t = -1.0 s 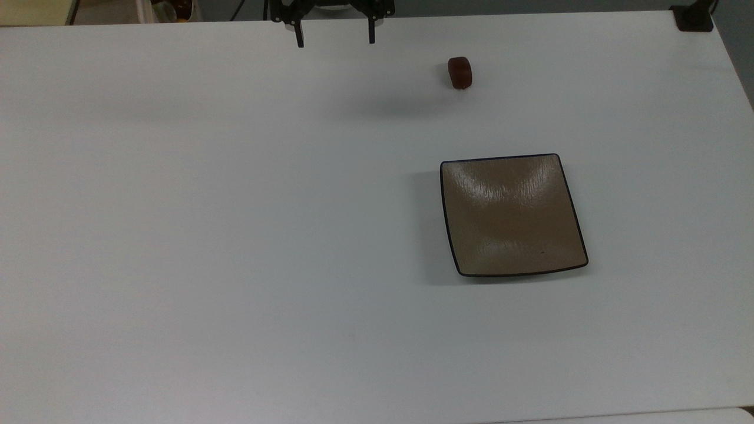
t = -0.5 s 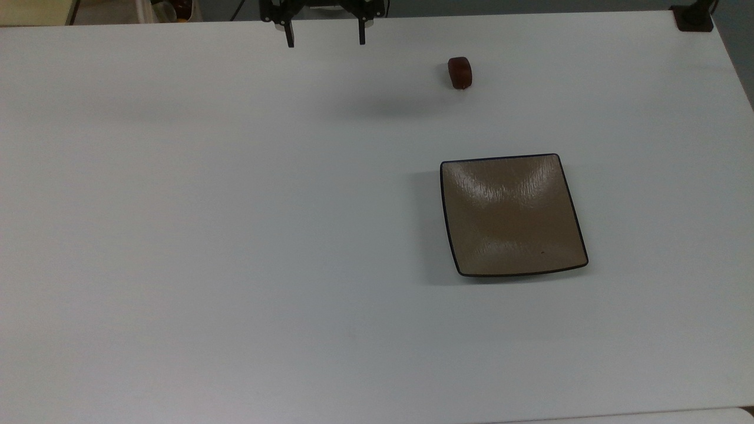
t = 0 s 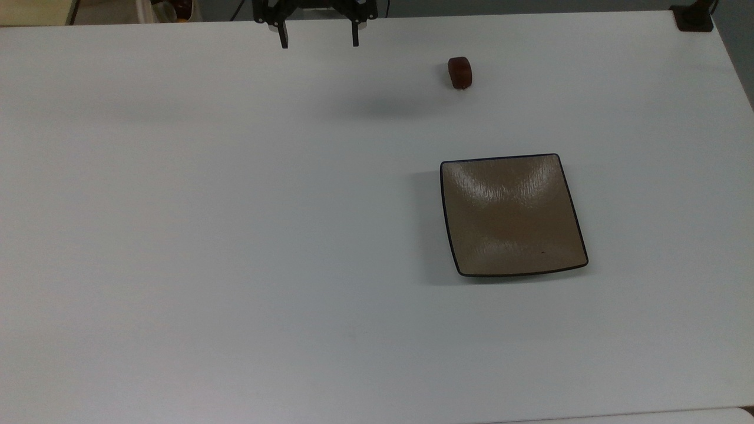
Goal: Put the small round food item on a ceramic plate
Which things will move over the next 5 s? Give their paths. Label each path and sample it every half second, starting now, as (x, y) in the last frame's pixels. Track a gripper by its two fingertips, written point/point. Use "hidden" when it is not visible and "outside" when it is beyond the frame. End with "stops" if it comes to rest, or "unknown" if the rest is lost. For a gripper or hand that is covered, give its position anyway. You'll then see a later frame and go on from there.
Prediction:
gripper: (290, 47)/(353, 44) (326, 33)/(388, 27) outside outside (445, 9)/(494, 0) (444, 39)/(490, 30) (440, 60)/(484, 52) (439, 72)/(480, 64) (446, 75)/(471, 70) (456, 74)/(462, 73) (466, 70)/(471, 69)

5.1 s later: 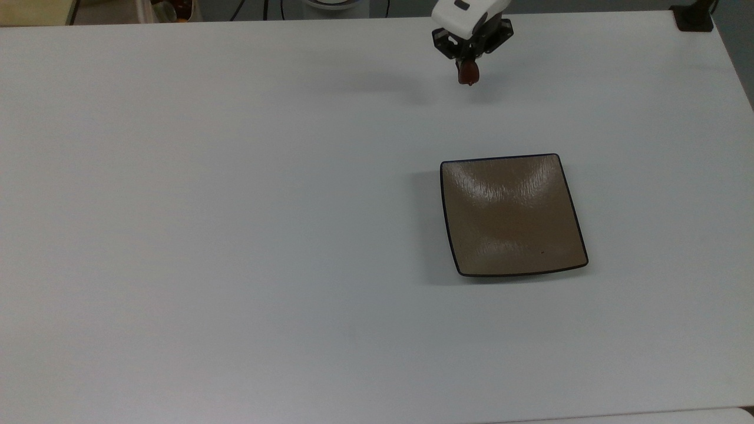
small reddish-brown food item: (469, 71) (453, 52) (456, 62) (482, 117) (504, 176) (509, 212) (507, 223) stops
gripper: (465, 68)/(471, 67) (446, 47)/(454, 45) (447, 57)/(456, 56) (477, 114)/(487, 112) (502, 178)/(511, 176) (508, 211)/(520, 208) (501, 214)/(530, 207) (491, 214)/(542, 201) (450, 165)/(510, 155) (331, 27)/(397, 27) (301, 29)/(364, 29)

